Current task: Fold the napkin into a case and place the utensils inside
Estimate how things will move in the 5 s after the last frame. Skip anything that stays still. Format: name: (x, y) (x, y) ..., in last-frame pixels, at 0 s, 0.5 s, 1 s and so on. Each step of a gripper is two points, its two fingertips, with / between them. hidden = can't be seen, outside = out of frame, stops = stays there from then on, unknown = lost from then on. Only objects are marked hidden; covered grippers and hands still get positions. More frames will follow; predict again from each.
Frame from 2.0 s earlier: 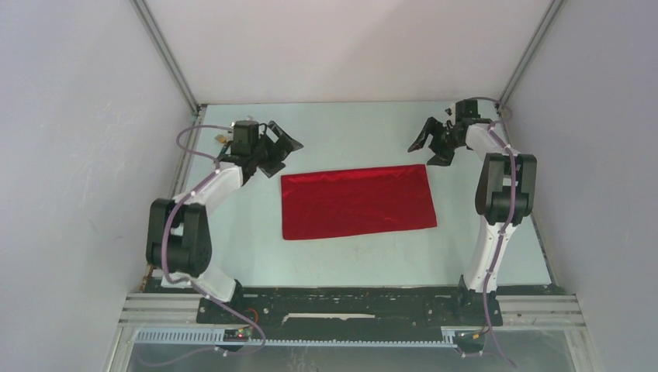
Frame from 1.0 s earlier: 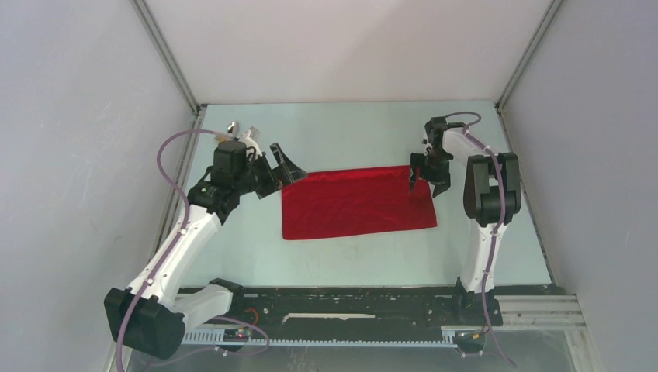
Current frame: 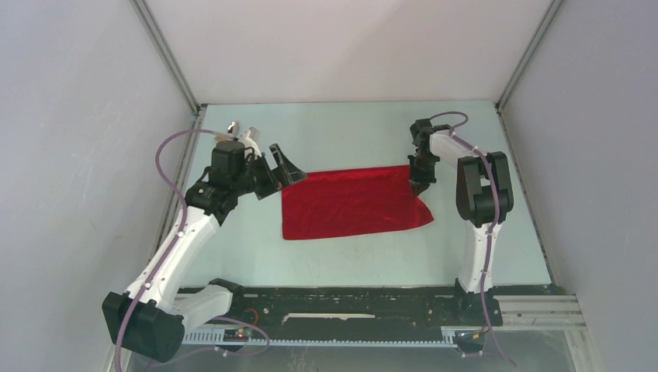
red cloth napkin: (355, 201) (370, 201) (386, 201) (376, 201) (360, 201) (358, 201) stops
robot's left gripper: (284, 186)/(305, 175) (284, 187)/(305, 176) (284, 187)/(305, 177) (284, 187)/(305, 177) (283, 188)/(303, 178) (282, 192)/(302, 182) (279, 191)/(300, 181) (277, 191)/(297, 181) (279, 195)/(298, 184) (285, 207)/(305, 196) (289, 208)/(308, 197)
robot's right gripper: (417, 195)/(417, 195) (429, 197)/(429, 197) (455, 199)/(455, 199) (400, 193)/(400, 193) (359, 197)/(359, 197) (344, 198)/(344, 198) (338, 198)/(338, 198) (334, 193)/(334, 193) (320, 191)/(338, 191) (342, 195)/(357, 200) (341, 195)/(352, 200)

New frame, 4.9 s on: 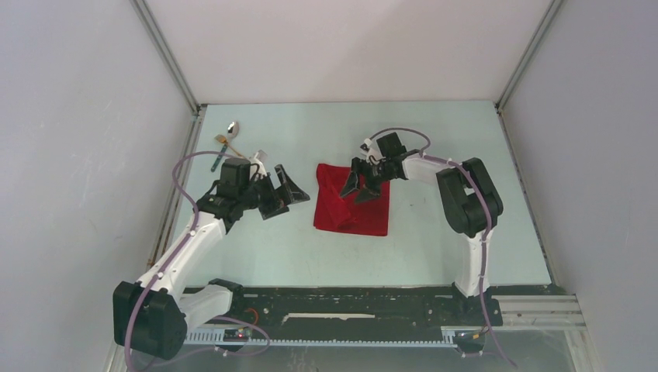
red cloth napkin: (353, 200) (352, 200) (351, 200) (351, 200) (351, 200) (351, 200) (357, 195) (371, 184) stops
robot's left gripper: (289, 208)/(308, 197) (289, 208)/(307, 197) (285, 208)/(305, 197) (289, 214)/(309, 204) (297, 216)/(318, 207) (297, 214)/(318, 205) (299, 209)/(319, 200) (306, 192)/(327, 182) (316, 172)/(338, 163) (326, 173)/(345, 169) (328, 196)/(335, 193)
robot's right gripper: (342, 195)/(354, 201) (331, 194)/(342, 199) (309, 203)/(320, 209) (344, 192)/(357, 197) (382, 233)/(393, 240) (381, 231)/(384, 233) (395, 221)/(395, 221) (419, 182)/(419, 182) (408, 175)/(426, 177) (398, 202)/(412, 206) (397, 210)/(411, 214)

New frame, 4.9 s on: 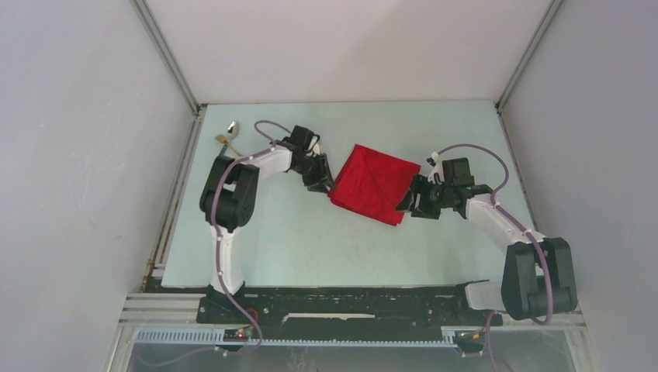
robot's left gripper: (328, 192)/(336, 189) (320, 227)/(337, 219) (331, 216)/(342, 210) (334, 214)/(338, 212) (334, 212)/(336, 212) stops
robot's right gripper: (397, 209)/(411, 214) (402, 209)/(416, 216) (398, 211)/(411, 223) (400, 211)/(411, 223) (396, 215)/(404, 225) (395, 218)/(402, 227) (397, 221)/(402, 227) stops

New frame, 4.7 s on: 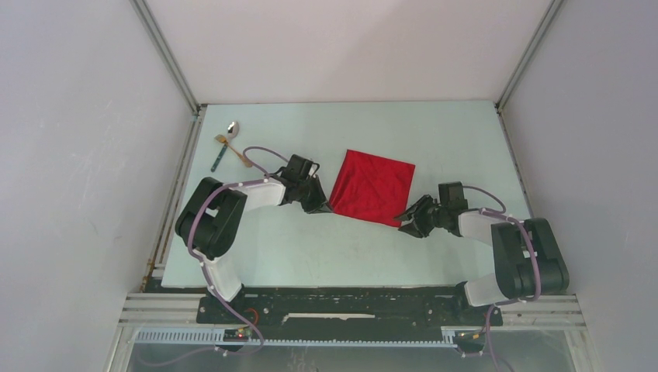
robot's left gripper: (332, 210)/(332, 210) (333, 209)/(333, 209) (339, 187)/(339, 187) (333, 195)/(333, 195) (331, 203)/(331, 203) (327, 205)/(330, 203) (331, 197)/(332, 197) stops
robot's right gripper: (394, 220)/(399, 228) (398, 224)/(398, 224) (400, 208)/(400, 208) (397, 212)/(397, 212) (396, 215)/(396, 215) (395, 216)/(395, 216) (395, 216)/(395, 216) (395, 216)/(395, 216) (366, 173)/(378, 176) (329, 184)/(338, 191) (339, 158)/(346, 166)

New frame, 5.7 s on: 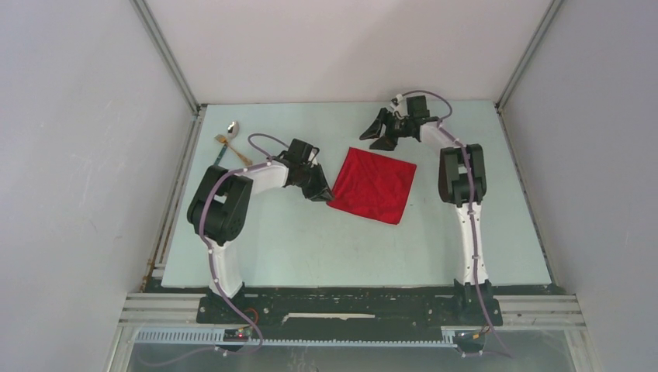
red cloth napkin: (372, 186) (372, 186) (372, 186) (372, 186) (372, 186) (374, 191) (377, 198) stops
robot's left gripper: (332, 200)/(334, 198) (339, 192)/(340, 192) (334, 200)/(336, 199) (331, 188)/(342, 182) (327, 196)/(337, 192) (336, 205)/(337, 204) (346, 229)/(353, 225) (353, 226)/(355, 225) (358, 231)/(358, 231) stops
robot's right gripper: (361, 138)/(370, 146) (389, 151)/(396, 161) (406, 151)/(414, 161) (412, 161)/(426, 170) (400, 201)/(412, 207) (401, 204)/(413, 210) (409, 210)/(422, 218) (415, 210)/(426, 218) stops

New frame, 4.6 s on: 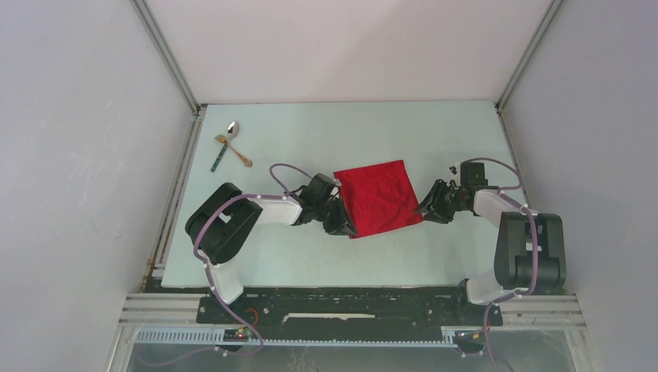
robot's right gripper: (415, 211)/(423, 217) (413, 214)/(422, 220) (411, 213)/(418, 218) (408, 212)/(415, 218) (411, 210)/(419, 217) (411, 208)/(420, 216) (410, 205)/(418, 212) (408, 206)/(414, 212) (404, 204)/(409, 210) (409, 207)/(413, 212) (413, 211)/(415, 213)

